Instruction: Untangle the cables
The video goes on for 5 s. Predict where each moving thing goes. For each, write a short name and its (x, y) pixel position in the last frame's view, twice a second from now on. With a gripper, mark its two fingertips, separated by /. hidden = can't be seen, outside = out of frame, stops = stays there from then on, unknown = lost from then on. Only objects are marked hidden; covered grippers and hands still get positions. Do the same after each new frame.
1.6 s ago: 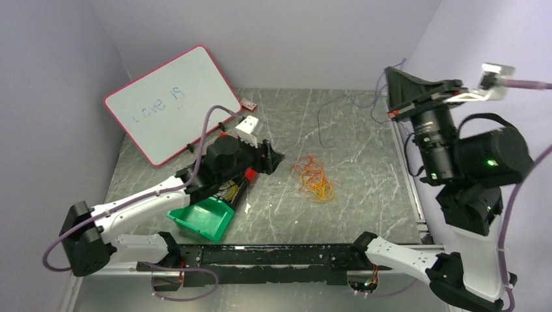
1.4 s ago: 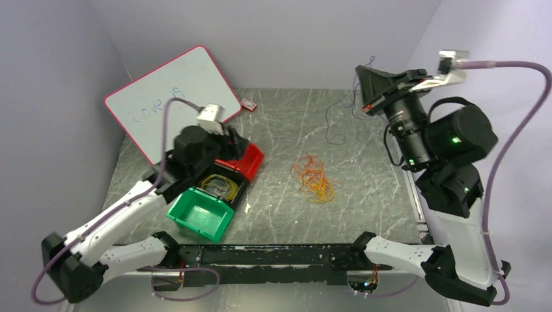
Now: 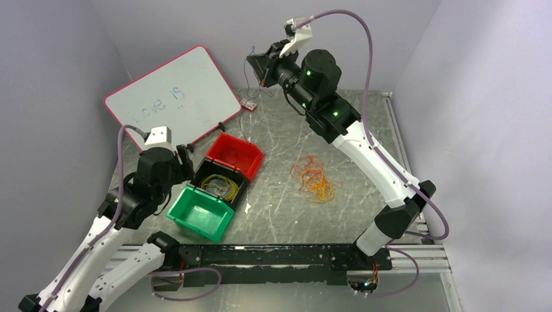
purple cable: (250, 98) (253, 84) (264, 71) (284, 57) (267, 63) (247, 75) (242, 83) (239, 80) (236, 85) (237, 104) (245, 97)
robot's right gripper: (248, 57)/(248, 57) (245, 28)/(245, 28) (264, 14)/(264, 14) outside (266, 2)/(266, 2) (241, 39)/(241, 39) (236, 42)/(236, 42) (236, 23)/(236, 23) (230, 24)/(230, 24) (233, 61)/(233, 61) (249, 42)/(249, 42)

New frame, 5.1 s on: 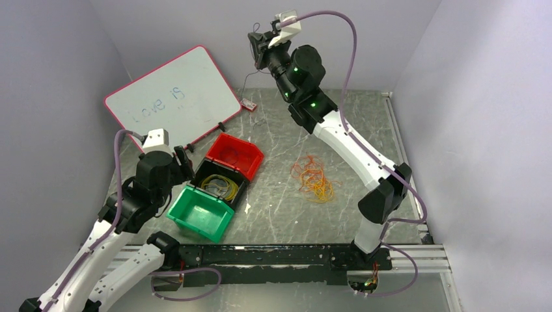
purple cable: (248, 92) (246, 82) (236, 79) (232, 118) (235, 137) (234, 147) (234, 152) stops
robot's left gripper: (170, 165)/(190, 161) (170, 165)/(190, 161) (170, 165)/(190, 161) (170, 165)/(189, 161) (171, 165)/(191, 162) (185, 168)/(203, 165) (186, 168)/(203, 165) (186, 168)/(204, 166) (188, 168)/(206, 165) stops
robot's right gripper: (250, 33)/(250, 33) (245, 19)/(245, 19) (241, 18)/(241, 18) (226, 72)/(226, 72) (226, 92)/(226, 92) (221, 120)/(221, 120) (226, 142)/(226, 142) (235, 146)/(235, 146) (237, 156)/(237, 156) (231, 158)/(232, 157) (231, 148)/(236, 143)

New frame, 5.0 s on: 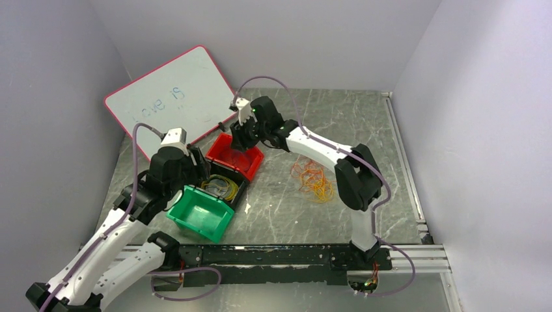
orange cable: (310, 173) (310, 173) (310, 173) (310, 173) (310, 172) (310, 166) (310, 159) (311, 156) (315, 146) (320, 127) (326, 104)
robot's left gripper: (191, 167)/(209, 164) (207, 166)/(225, 166) (237, 166)/(253, 170) (237, 169)/(253, 172) (235, 170)/(250, 174) (246, 160)/(262, 166) (276, 133)/(290, 144) (295, 121)/(306, 134) (314, 128)/(323, 142) (324, 145)/(330, 154) (326, 156)/(329, 160)
robot's right gripper: (231, 147)/(237, 141) (263, 147)/(271, 142) (305, 147)/(313, 146) (309, 161)/(315, 161) (309, 162)/(311, 161) (314, 146)/(314, 146) (319, 127)/(319, 127) (323, 113)/(323, 113) (326, 102)/(326, 102) (329, 88)/(329, 88) (338, 61)/(338, 61)

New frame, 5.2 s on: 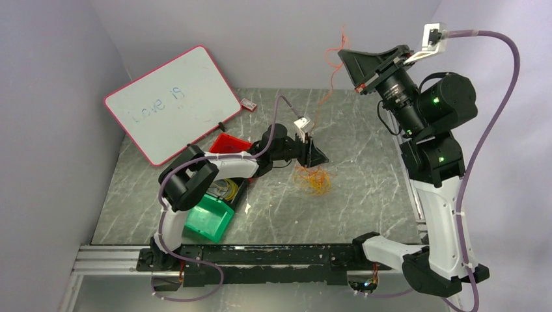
orange cable: (329, 97) (356, 76) (382, 79) (413, 76) (391, 81) (360, 87) (326, 94) (296, 99) (257, 106) (222, 120) (199, 132)
robot's left gripper: (326, 158)/(329, 162) (326, 165)/(329, 168) (321, 174)/(323, 177) (316, 181)/(319, 183) (312, 154)/(321, 163) (255, 128)/(272, 134) (183, 132)/(204, 130) (159, 142)/(181, 137) (136, 148)/(160, 141) (131, 149)/(154, 141) (128, 158)/(152, 150)
robot's right gripper: (342, 50)/(342, 50) (386, 12)/(386, 12) outside outside (442, 7)/(442, 7) (393, 20)/(393, 20) (347, 30)/(347, 30) (309, 35)/(309, 35) (256, 51)/(256, 51) (218, 72)/(218, 72) (190, 90)/(190, 90)

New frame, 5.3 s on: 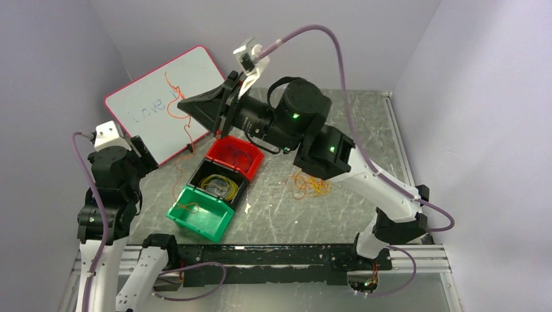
orange cable: (183, 138) (187, 158) (195, 177) (200, 197) (200, 208) (201, 214) stops
robot's left gripper: (122, 161)/(146, 151) (118, 161)/(142, 152) (125, 163)/(149, 154) (127, 162)/(151, 154) (130, 162)/(153, 154) (131, 162)/(154, 154) (132, 161)/(155, 154) (134, 162)/(157, 154) (139, 159)/(162, 152) (169, 151)/(189, 150) (197, 158)/(212, 159)
robot's right gripper: (179, 103)/(179, 103) (174, 124)/(174, 124) (181, 140)/(181, 140) (192, 163)/(192, 163) (193, 184)/(193, 184) (197, 200)/(197, 200) (195, 215)/(195, 215) (205, 214)/(206, 212) (202, 206)/(208, 199) (262, 167)/(270, 163) (307, 173)/(317, 171)

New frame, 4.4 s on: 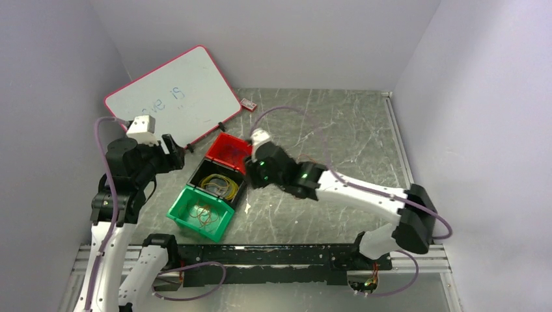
yellow cable: hidden (318, 183) (318, 183) (317, 181) (309, 168) (306, 160) (305, 159) (303, 159) (314, 151) (329, 124) (345, 107)
orange and yellow cable tangle: (310, 181) (310, 181) (310, 181) (310, 180) (307, 167) (305, 166) (303, 169) (301, 172) (304, 182) (301, 192) (301, 192)
robot's left gripper: (164, 151)/(184, 149) (192, 157)/(208, 158) (201, 158)/(217, 159) (202, 156)/(217, 157) (223, 144)/(239, 150) (280, 132)/(294, 145) (304, 128)/(316, 145) (318, 135)/(326, 148) (322, 163)/(323, 166) (321, 175)/(322, 177) (319, 185)/(321, 187)
robot's right gripper: (246, 176)/(254, 171) (305, 171)/(315, 169) (309, 175)/(316, 173) (313, 170)/(313, 170) (313, 146)/(313, 146) (320, 134)/(320, 134) (319, 130)/(319, 130) (315, 130)/(315, 130) (326, 116)/(326, 116) (349, 94)/(349, 94) (376, 74)/(376, 74)

